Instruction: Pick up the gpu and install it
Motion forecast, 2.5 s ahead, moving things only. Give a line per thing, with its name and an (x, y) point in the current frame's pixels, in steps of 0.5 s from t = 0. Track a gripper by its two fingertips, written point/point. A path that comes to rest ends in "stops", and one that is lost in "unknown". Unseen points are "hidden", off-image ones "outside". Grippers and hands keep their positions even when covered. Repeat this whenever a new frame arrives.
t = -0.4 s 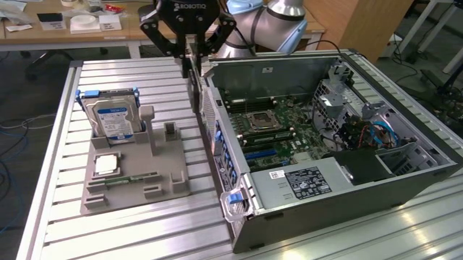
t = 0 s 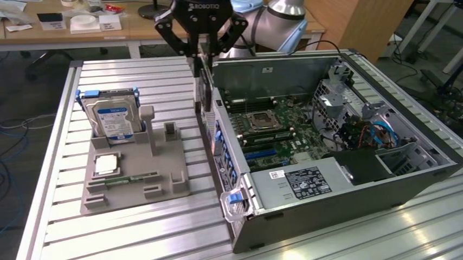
graphics card: (207, 77) (220, 76) (232, 75) (245, 74) (257, 72) (264, 71)
gripper: (207, 73)/(198, 74) (220, 72)/(211, 73) (233, 71)/(223, 72) (245, 70)/(236, 71) (256, 70)/(248, 70) (268, 69)/(259, 69)

